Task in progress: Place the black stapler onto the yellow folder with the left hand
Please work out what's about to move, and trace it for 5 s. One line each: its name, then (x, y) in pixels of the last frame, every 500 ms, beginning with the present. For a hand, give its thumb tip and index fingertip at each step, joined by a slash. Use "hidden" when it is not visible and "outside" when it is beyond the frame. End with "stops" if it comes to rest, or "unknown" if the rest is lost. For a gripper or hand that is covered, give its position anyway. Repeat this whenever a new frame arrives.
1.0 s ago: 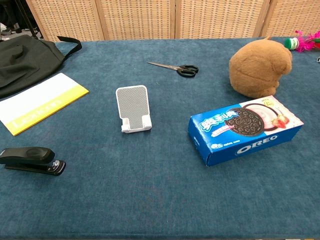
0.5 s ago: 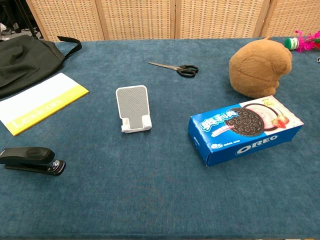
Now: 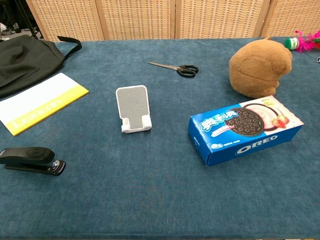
black stapler: (31, 160) (31, 160) (31, 160) (31, 160) (31, 160) (31, 161) (30, 159) (27, 148) (21, 119) (16, 100) (14, 90)
left robot hand: outside (0, 152)/(34, 91) (7, 174)/(54, 110) (21, 180)/(65, 118) (28, 174)/(61, 134) (33, 169)/(48, 153) (35, 165)/(36, 160) (33, 153)/(31, 149) (29, 124)/(28, 119) (25, 105)/(24, 100) (22, 94)/(21, 89)

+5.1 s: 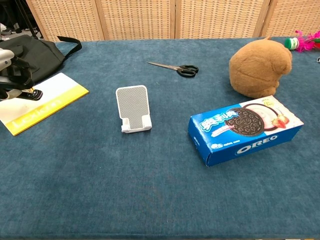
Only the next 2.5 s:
black stapler: (14, 89) (18, 89) (25, 92) (30, 92) (31, 94) (31, 95)
left robot hand: (22, 92)/(21, 88) (25, 94)/(25, 89) (31, 95)/(31, 91) (35, 96)/(36, 82) (36, 101)/(39, 65) (25, 97)/(36, 41)

